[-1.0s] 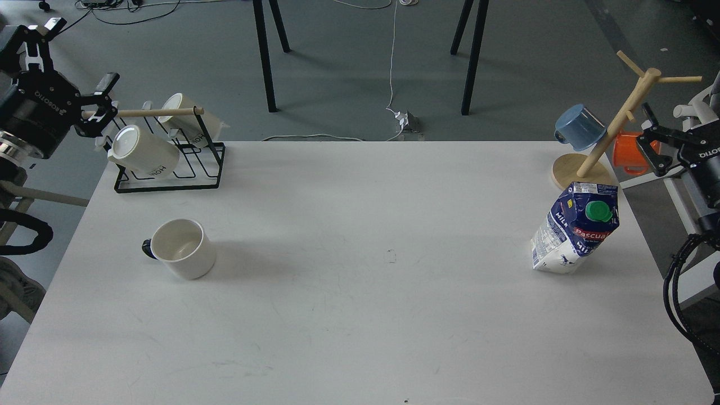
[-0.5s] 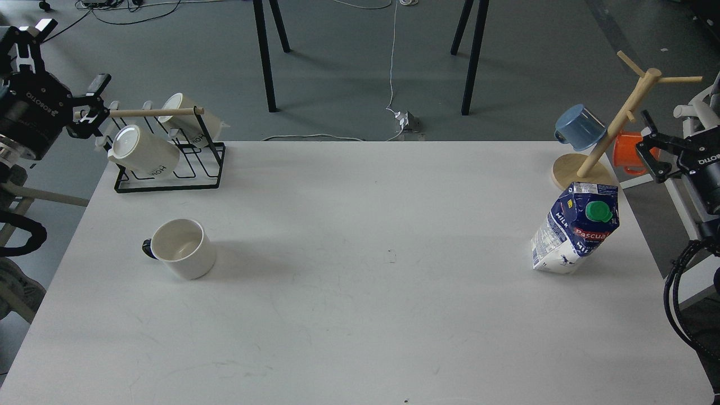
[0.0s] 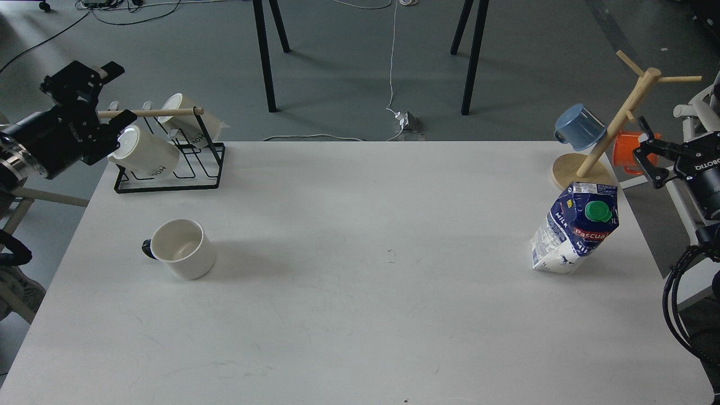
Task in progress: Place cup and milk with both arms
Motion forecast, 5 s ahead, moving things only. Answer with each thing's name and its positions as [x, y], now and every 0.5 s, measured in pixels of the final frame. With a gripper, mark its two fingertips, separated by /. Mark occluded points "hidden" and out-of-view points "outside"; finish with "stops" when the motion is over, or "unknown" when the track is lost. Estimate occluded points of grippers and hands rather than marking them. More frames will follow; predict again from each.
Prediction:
white mug with black handle: [181, 247] [181, 247] [181, 247] [182, 247] [199, 237] [292, 190] [347, 236] [356, 239] [367, 240] stops
robot's left gripper: [144, 117]/[136, 149] [148, 234]/[110, 217] [164, 251]/[129, 231] [162, 262]/[143, 251] [162, 249]/[162, 249] [271, 198]/[271, 198] [312, 245]/[309, 243] [327, 248]/[314, 239] [354, 188]/[328, 191] [192, 76]/[198, 113] [168, 87]/[182, 125]
robot's right gripper: [714, 96]/[644, 123] [711, 109]/[642, 135] [706, 116]/[639, 140] [709, 125]/[642, 149] [708, 131]/[641, 155] outside/[663, 144] outside/[662, 145] outside/[659, 150] outside/[669, 157] outside/[717, 245] [627, 282]/[577, 292]

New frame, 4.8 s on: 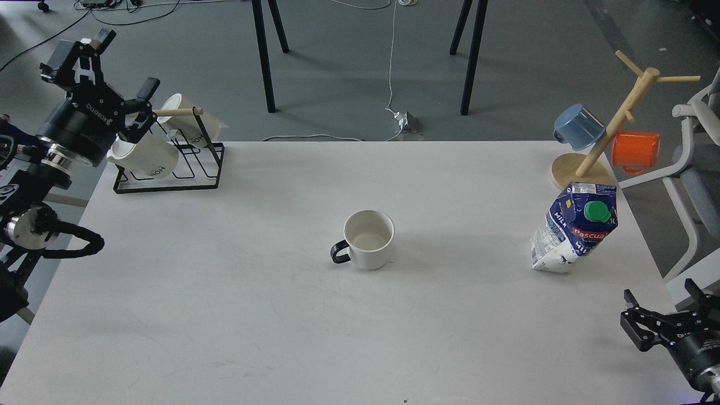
blue and white milk carton: [575, 228] [575, 228] [575, 228] [575, 228] [570, 227] [525, 213] [457, 206] [435, 219] [434, 223] [427, 223] [423, 222]
robot's left gripper: [165, 80]/[180, 119] [169, 98]/[182, 136] [170, 102]/[183, 140] [170, 109]/[183, 146] [168, 115]/[180, 152] [168, 117]/[180, 154] [167, 122]/[178, 159] stops
robot's right gripper: [680, 288]/[624, 296] [599, 275]/[551, 285] [601, 253]/[552, 263] [594, 236]/[545, 245] [583, 225]/[562, 228] [547, 216]/[534, 218] [455, 203]/[443, 207] [445, 217]/[431, 222] [451, 219]/[427, 228] [464, 228]/[421, 243] [475, 245]/[431, 263]

